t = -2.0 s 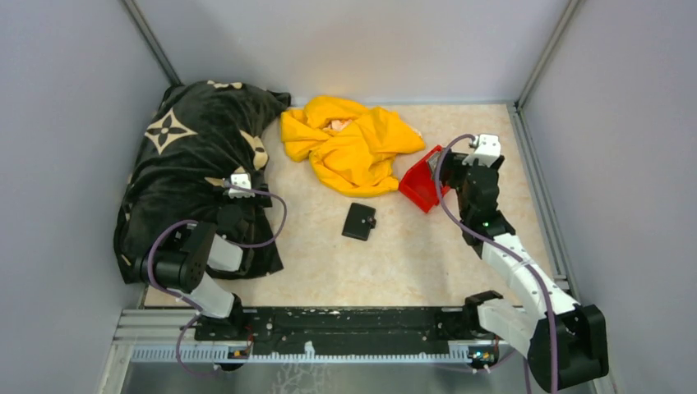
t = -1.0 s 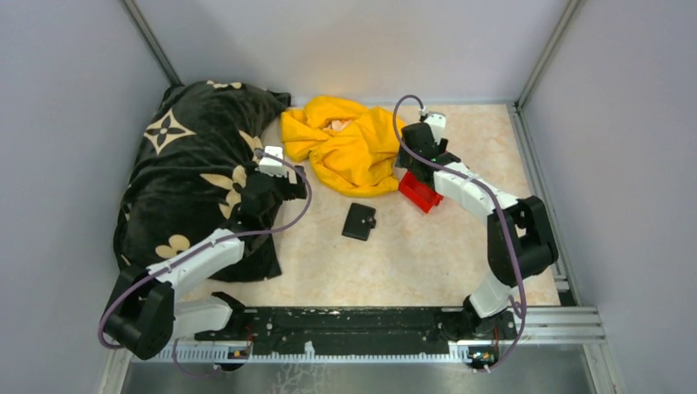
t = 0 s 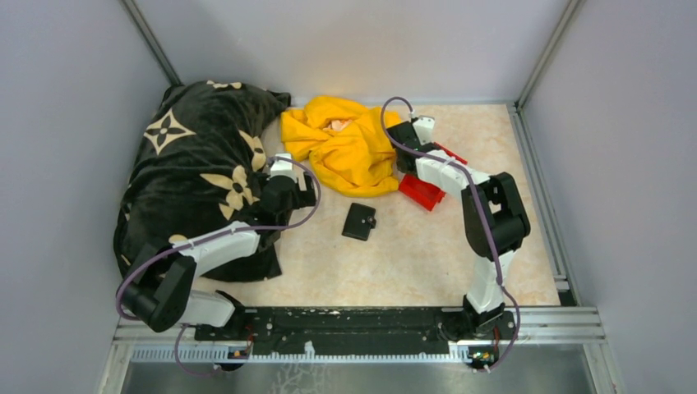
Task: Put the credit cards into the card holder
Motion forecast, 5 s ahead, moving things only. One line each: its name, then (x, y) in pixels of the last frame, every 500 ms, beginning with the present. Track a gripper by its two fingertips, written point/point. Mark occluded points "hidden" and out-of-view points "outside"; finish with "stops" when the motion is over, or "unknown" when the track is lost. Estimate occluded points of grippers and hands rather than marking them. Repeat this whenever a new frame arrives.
robot's left gripper: (283, 186)/(311, 185) (292, 187)/(320, 185) (306, 197)/(333, 197) (311, 203)/(338, 203) (311, 192)/(337, 190) (315, 197)/(339, 197) (317, 199)/(339, 199) stops
robot's right gripper: (411, 166)/(417, 167) (416, 167)/(417, 167) (412, 174)/(413, 174) (409, 182)/(426, 179) (413, 157)/(434, 156) (421, 154)/(440, 156) (421, 158)/(438, 162) (423, 155)/(433, 158) (425, 155)/(431, 156) (426, 155)/(429, 155) (432, 147)/(432, 147)

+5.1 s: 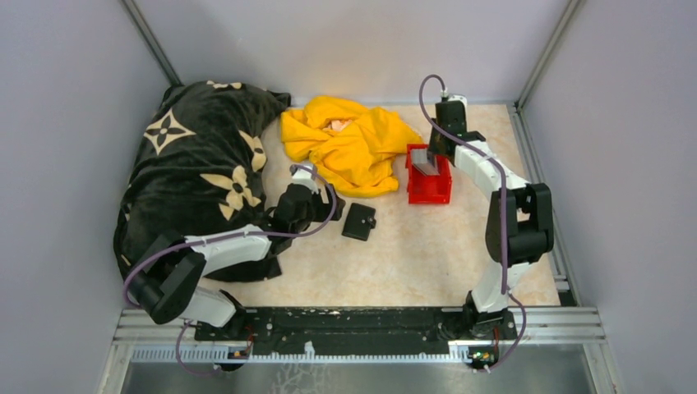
black credit card: (432, 158) hidden (431, 180) (403, 204) (385, 206) (377, 205) (372, 203) (368, 197) (370, 189) stops
robot's left gripper: (320, 200)/(343, 201) (336, 173)/(360, 178) (357, 169)/(373, 184) (375, 183)/(381, 196) (378, 195)/(380, 206) (379, 202)/(379, 203) (374, 198)/(374, 198) (367, 190)/(367, 190) (368, 183)/(368, 183) stops
robot's right gripper: (436, 147)/(436, 147) (444, 136)/(444, 136) (437, 175)/(437, 175) (411, 203)/(411, 203) (395, 199)/(395, 199) (388, 199)/(388, 199) (384, 194)/(388, 194) (389, 191)/(397, 190) (383, 192)/(390, 192) (374, 190)/(377, 191) (372, 188)/(372, 188)

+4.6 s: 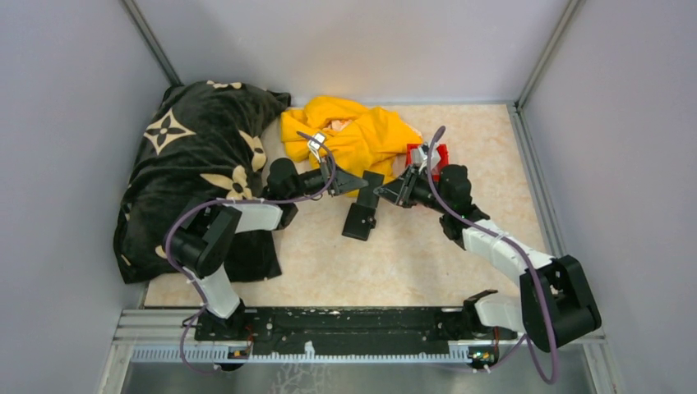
black credit card: (370, 188) (365, 188) (359, 195) (359, 201) (360, 207) (364, 211) (366, 213) (368, 215) (373, 219) (377, 222) (383, 224)
robot's left gripper: (369, 183)/(369, 183) (366, 186)/(366, 184) (341, 190)/(348, 186) (325, 211)/(335, 208) (324, 216)/(334, 214) (332, 211)/(341, 209) (340, 207)/(348, 206) (344, 205)/(353, 203) stops
robot's right gripper: (374, 189)/(375, 190) (369, 188)/(369, 188) (363, 194)/(363, 194) (365, 201)/(365, 201) (362, 204)/(362, 204) (362, 209)/(362, 209) (365, 212)/(365, 212) (368, 212)/(368, 212) (375, 214)/(375, 214) (379, 217)/(379, 217) (384, 222)/(384, 222)

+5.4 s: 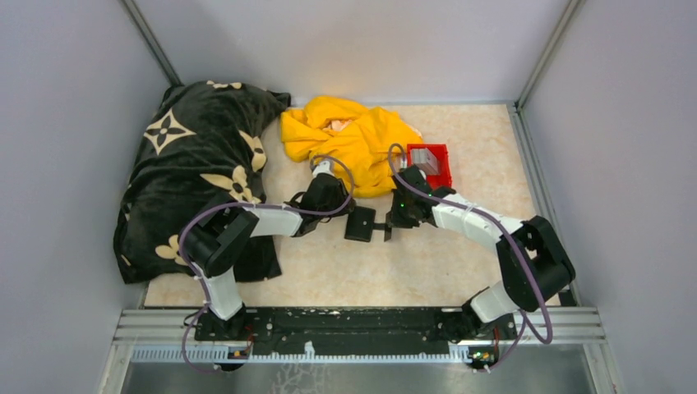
robot's left gripper: (347, 206)/(354, 205) (339, 211)/(351, 208) (333, 216)/(342, 213) (332, 217)/(340, 215) (334, 218)/(341, 216) (337, 218)/(342, 216) (341, 218)/(346, 217) stops

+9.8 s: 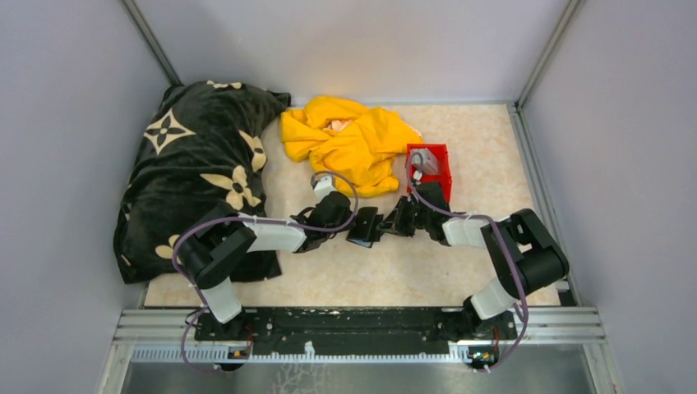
black credit card: (375, 227) (378, 226) (379, 226) (373, 221) (360, 211) (357, 214) (361, 218) (363, 226) (356, 244) (355, 258) (354, 257)
black card holder: (364, 226) (367, 230) (368, 231) (370, 235) (375, 244) (375, 244) (376, 244) (376, 247) (369, 257) (360, 266) (360, 264)
robot's left gripper: (349, 223)/(353, 222) (355, 224)/(358, 223) (355, 225)/(358, 224) (350, 231)/(360, 229) (344, 255)/(355, 252) (340, 261)/(352, 259) (351, 267)/(364, 265) (360, 277)/(372, 274) (335, 308)/(348, 305) (309, 302)/(324, 299) (325, 276)/(339, 273)
robot's right gripper: (378, 227)/(378, 227) (374, 227)/(374, 227) (367, 224)/(367, 224) (367, 225)/(367, 225) (361, 210)/(361, 210) (359, 214)/(359, 214) (362, 217)/(362, 217) (362, 227)/(362, 227) (359, 243)/(359, 243) (361, 258)/(361, 258) (361, 256)/(361, 256)

